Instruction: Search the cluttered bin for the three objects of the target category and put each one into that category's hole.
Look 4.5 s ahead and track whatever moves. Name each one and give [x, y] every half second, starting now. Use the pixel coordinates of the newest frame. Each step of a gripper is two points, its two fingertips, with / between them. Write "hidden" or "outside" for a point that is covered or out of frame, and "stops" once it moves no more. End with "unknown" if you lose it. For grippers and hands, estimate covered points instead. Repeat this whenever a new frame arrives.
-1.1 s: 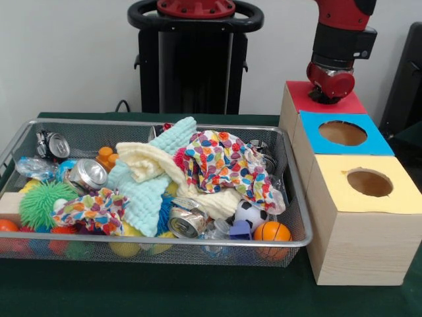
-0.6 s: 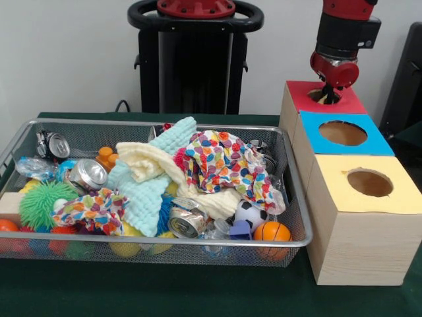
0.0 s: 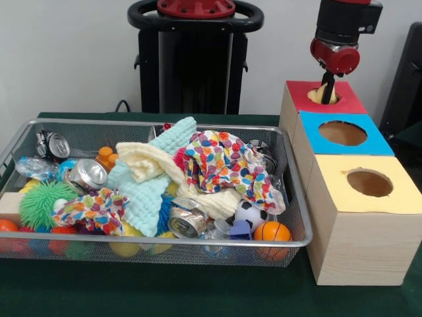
gripper: [319, 98]/[319, 98] [319, 98]/[319, 98] [313, 103]/[313, 103] [318, 111]/[311, 104] [319, 111]/[311, 104] [316, 109]/[312, 105] [311, 105]/[311, 105] [322, 90]/[322, 90] [335, 43]/[335, 43] [275, 37]/[275, 37]

